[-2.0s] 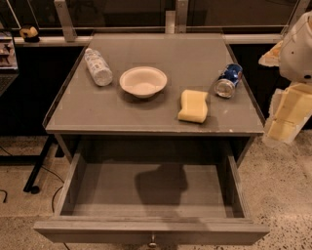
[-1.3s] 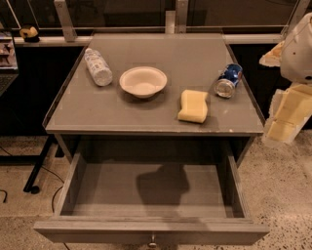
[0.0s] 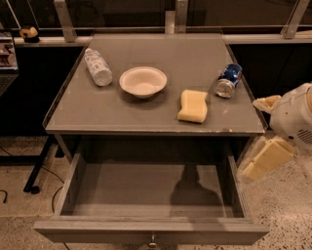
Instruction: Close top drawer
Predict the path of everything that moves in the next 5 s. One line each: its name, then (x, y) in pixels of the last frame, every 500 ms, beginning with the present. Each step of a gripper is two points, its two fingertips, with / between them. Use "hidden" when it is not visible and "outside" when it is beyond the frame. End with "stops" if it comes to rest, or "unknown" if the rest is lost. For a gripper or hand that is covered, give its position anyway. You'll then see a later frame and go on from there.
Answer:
robot gripper with yellow fingers: (253, 103)/(242, 179) (245, 118)/(236, 162) (242, 131)/(235, 157) (241, 144)/(237, 159) (240, 156)/(239, 161) (235, 182)/(234, 187) (226, 201)/(225, 205) (225, 204)/(224, 209) (225, 215)/(224, 220) (225, 225)/(224, 229) (226, 231)/(224, 235)

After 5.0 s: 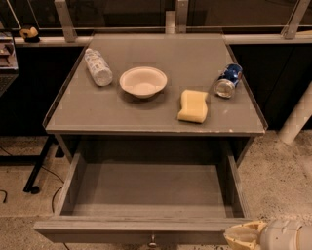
grey wooden drawer: (153, 189) (153, 189) (153, 189) (153, 182) (154, 170) (154, 159) (155, 149) (155, 147) (155, 142) (155, 140) (155, 140)
robot gripper with yellow fingers: (226, 231)/(224, 235) (225, 234)/(224, 238) (225, 236)/(223, 240) (219, 228)/(218, 232) (213, 212)/(211, 216) (207, 196)/(205, 199) (203, 182)/(201, 186) (205, 178)/(203, 182) (207, 172)/(205, 175) (210, 171)/(208, 173) (216, 177)/(214, 180)

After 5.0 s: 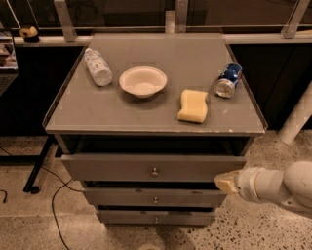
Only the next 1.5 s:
robot gripper with yellow fingers: (216, 177)/(214, 180) (217, 179)/(215, 182) (220, 178)/(212, 185) (224, 175)/(208, 189)

